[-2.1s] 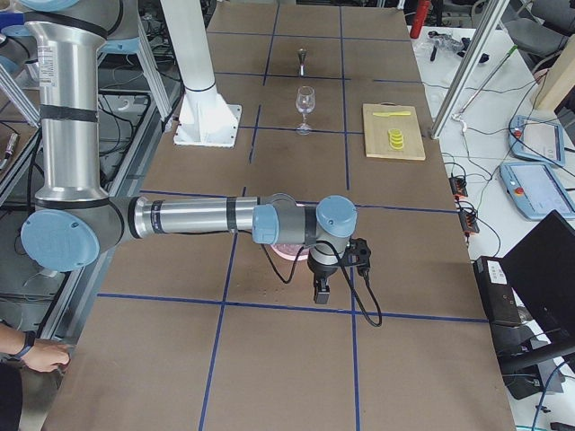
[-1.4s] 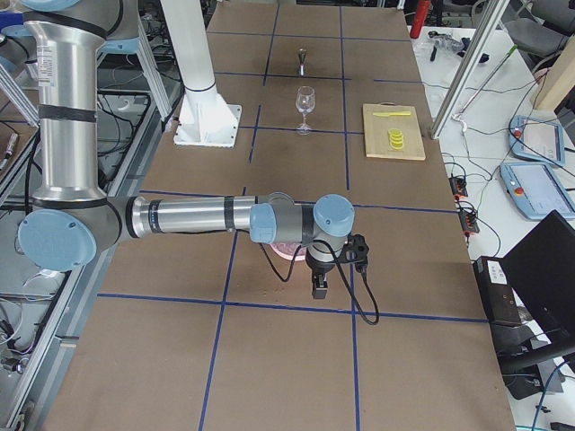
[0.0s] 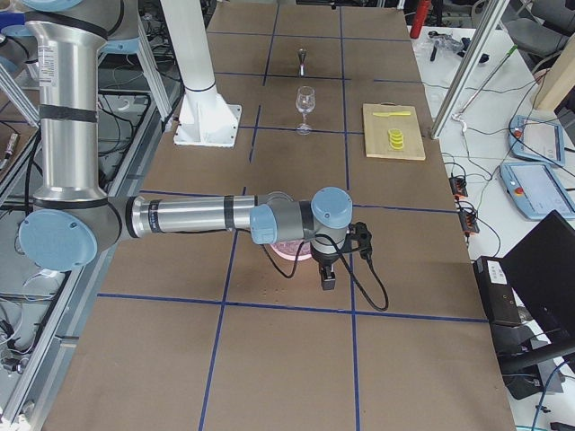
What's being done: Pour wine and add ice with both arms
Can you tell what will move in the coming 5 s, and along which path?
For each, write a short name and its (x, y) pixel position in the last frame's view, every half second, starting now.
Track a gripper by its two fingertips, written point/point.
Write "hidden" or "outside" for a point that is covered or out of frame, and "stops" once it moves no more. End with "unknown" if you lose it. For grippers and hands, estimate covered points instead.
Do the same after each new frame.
robot's left gripper: (339, 5)/(332, 13) (329, 21)/(322, 28) (313, 33)/(306, 38) (301, 41)/(294, 45) (295, 46)/(289, 51) (293, 50)/(287, 58) (295, 55)/(290, 63) (296, 57)/(292, 65) (297, 57)/(293, 65) (301, 58)/(297, 68) (302, 60)/(299, 69)

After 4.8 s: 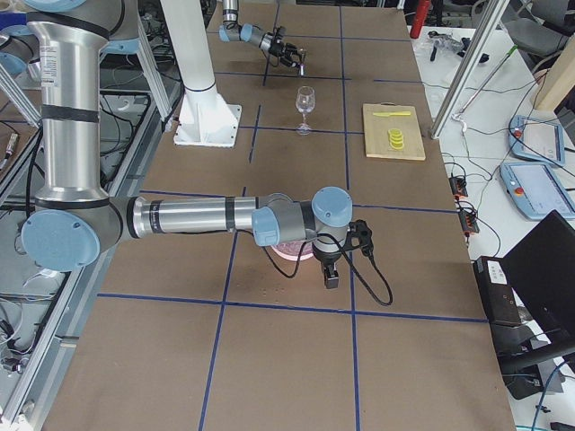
steel jigger: (302, 62) (302, 62) (303, 61) (304, 61) (314, 60) (313, 66) (311, 72) stops
robot's left gripper: (302, 59)/(299, 69) (303, 61)/(300, 70) (303, 64)/(302, 69) (305, 64)/(305, 66) (316, 63)/(315, 66) (317, 73)/(316, 75) (313, 79)/(311, 82) (313, 79)/(310, 82) (313, 77)/(310, 81) (316, 78)/(313, 82) (320, 75)/(317, 79)

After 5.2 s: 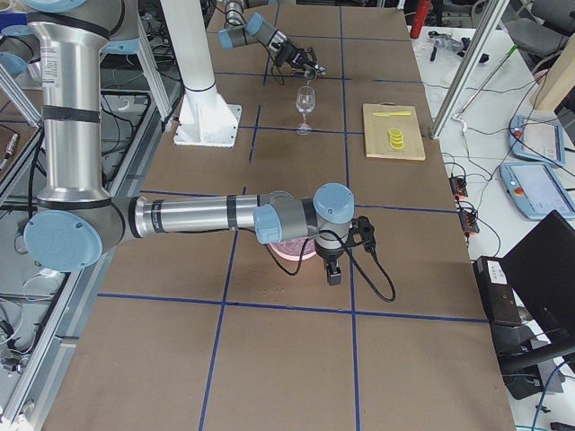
steel jigger: (314, 72) (314, 73) (314, 73) (314, 74) (315, 70) (315, 66) (315, 62) (314, 59) (312, 58) stops
robot's left gripper: (320, 76)/(317, 79) (320, 76)/(317, 79) (320, 76)/(317, 79) (320, 76)/(317, 79) (321, 74)/(318, 77) (323, 68)/(319, 72) (320, 65)/(317, 69) (315, 58)/(313, 62) (312, 58)/(310, 60) stops

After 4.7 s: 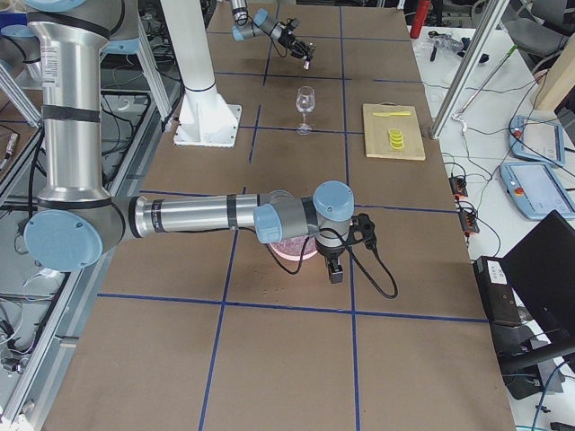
robot's left gripper: (310, 61)/(309, 63) (310, 62)/(309, 63) (309, 61)/(308, 63) (305, 62)/(304, 63) (304, 63)/(303, 65) (304, 63)/(303, 65) (304, 64)/(302, 66) (304, 63)/(301, 67) (302, 61)/(297, 69) (295, 55)/(286, 63) (299, 38)/(288, 47)
robot's right gripper: (325, 249)/(333, 277) (326, 249)/(334, 277) (326, 249)/(334, 277) (325, 249)/(333, 278) (325, 249)/(333, 278) (325, 249)/(333, 277) (325, 249)/(333, 277) (325, 249)/(333, 277) (325, 249)/(333, 277) (326, 247)/(333, 275) (320, 225)/(324, 252)

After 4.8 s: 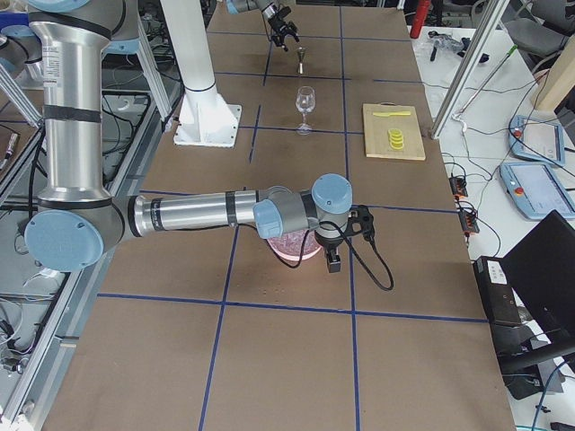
clear ice cube: (296, 241) (296, 241) (296, 241) (296, 241) (296, 241) (296, 239) (301, 208) (306, 178) (311, 147) (303, 111) (302, 99)
robot's left gripper: (296, 45)/(286, 54) (305, 28)/(294, 37) (316, 23)/(305, 33) (316, 22)/(306, 31) (317, 21)/(306, 31) (317, 21)/(306, 31) stops
robot's right gripper: (325, 237)/(331, 266) (308, 205)/(309, 231) (290, 209)/(293, 233) (286, 220)/(292, 239) (284, 224)/(294, 241) (285, 228)/(294, 242) (287, 234)/(291, 239) (299, 203)/(302, 209) (311, 141)/(312, 147) (303, 93)/(302, 99) (302, 84)/(301, 89)

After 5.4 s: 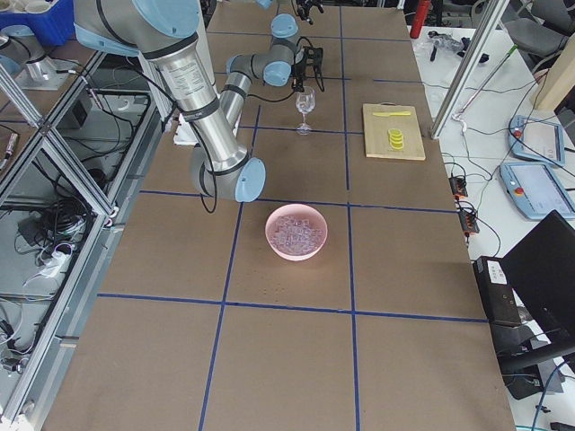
clear ice cube: (301, 92) hidden hidden hidden (305, 106) stops
robot's left gripper: (321, 17)/(311, 27) (321, 17)/(311, 27) (321, 22)/(311, 31) (331, 18)/(323, 26) outside/(333, 9) outside/(328, 6) outside/(320, 6) outside/(312, 2) outside/(310, 0) outside outside
robot's right gripper: (302, 84)/(301, 91) (305, 85)/(302, 104) (317, 130)/(317, 150) (334, 190)/(340, 213) (344, 235)/(353, 261) (341, 251)/(350, 279) (335, 257)/(343, 286) (327, 260)/(337, 289) (323, 264)/(332, 293) (322, 268)/(330, 297) (321, 270)/(329, 299)

